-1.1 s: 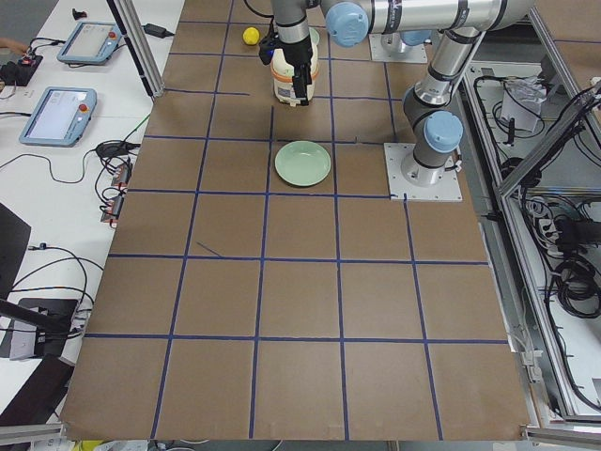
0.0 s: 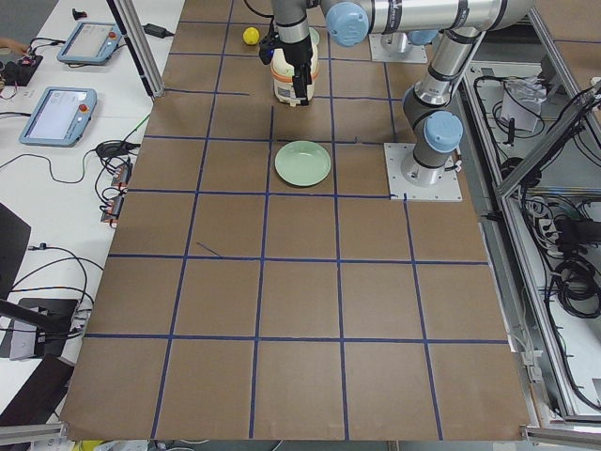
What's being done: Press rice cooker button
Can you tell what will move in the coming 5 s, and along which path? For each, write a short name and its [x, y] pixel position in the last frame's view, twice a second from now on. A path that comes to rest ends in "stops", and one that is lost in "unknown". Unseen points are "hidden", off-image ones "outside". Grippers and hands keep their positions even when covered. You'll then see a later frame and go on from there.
white rice cooker lid: [294, 59] [294, 59] [294, 59] [294, 59] [294, 59] [294, 59] [294, 59] [294, 59] [296, 56] [305, 46] [309, 41]

